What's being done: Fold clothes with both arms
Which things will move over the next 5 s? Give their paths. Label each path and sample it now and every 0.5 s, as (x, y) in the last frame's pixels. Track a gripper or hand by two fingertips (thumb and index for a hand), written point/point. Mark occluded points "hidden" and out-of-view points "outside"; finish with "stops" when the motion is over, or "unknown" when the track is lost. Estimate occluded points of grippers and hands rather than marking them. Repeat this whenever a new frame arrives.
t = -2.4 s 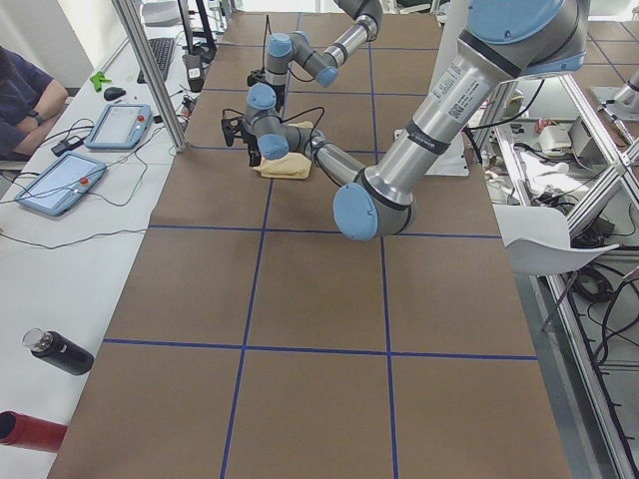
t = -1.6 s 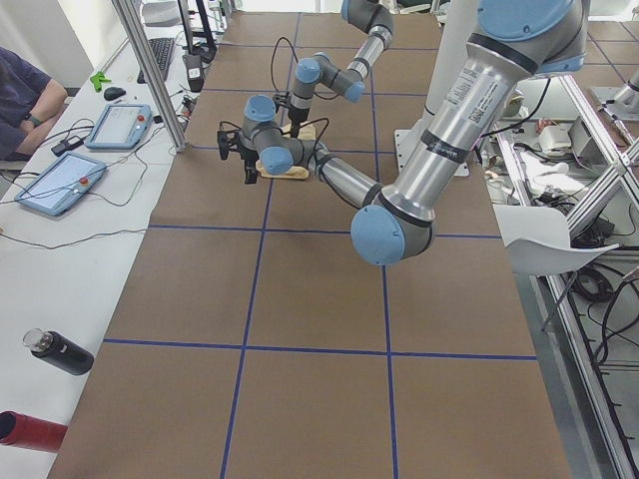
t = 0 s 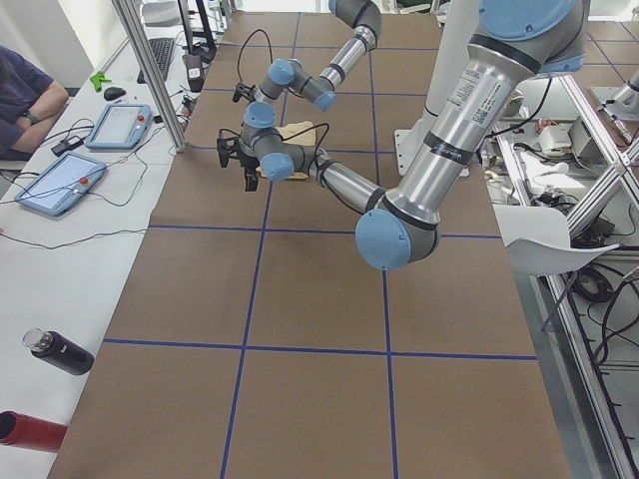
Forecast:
human hand on the left: outside outside outside outside outside outside outside outside (7, 82)/(13, 86) (23, 89)/(29, 93) (44, 98)/(51, 101)
human hand on the right: (19, 122)/(18, 130) (18, 122)/(17, 130) (18, 122)/(17, 130) (17, 122)/(16, 130) (17, 123)/(16, 131) (17, 123)/(16, 131) (19, 107)/(17, 111) (22, 88)/(18, 89) (24, 70)/(19, 66) (37, 74)/(35, 73) (53, 85)/(55, 89)
robot's left gripper: (248, 190)/(244, 167) (240, 195)/(239, 172) (236, 212)/(243, 188) (228, 249)/(242, 225) (213, 299)/(235, 273) (217, 337)/(238, 307) (237, 352)/(254, 320) (269, 340)/(279, 307) (273, 354)/(284, 320) stops
robot's right gripper: (241, 141)/(244, 128) (246, 127)/(248, 113) (265, 83)/(265, 69) (286, 46)/(284, 34) (302, 20)/(298, 10) (308, 13)/(306, 3) (318, 11)/(318, 2) (322, 10)/(322, 2) stops

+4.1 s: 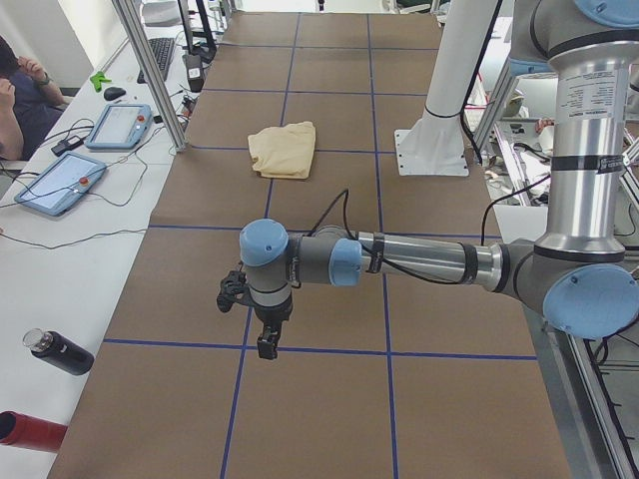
human hand on the left: (7, 82)/(13, 86) (28, 91)/(34, 95) (49, 100)/(56, 103) (55, 103)/(62, 106) stops
human hand on the right: (25, 66)/(19, 61) (41, 77)/(40, 77) (57, 88)/(60, 92) (60, 91)/(64, 98) (59, 92)/(61, 99) (60, 91)/(62, 99) (62, 91)/(66, 98) (65, 90)/(70, 96) (64, 91)/(70, 97) stops

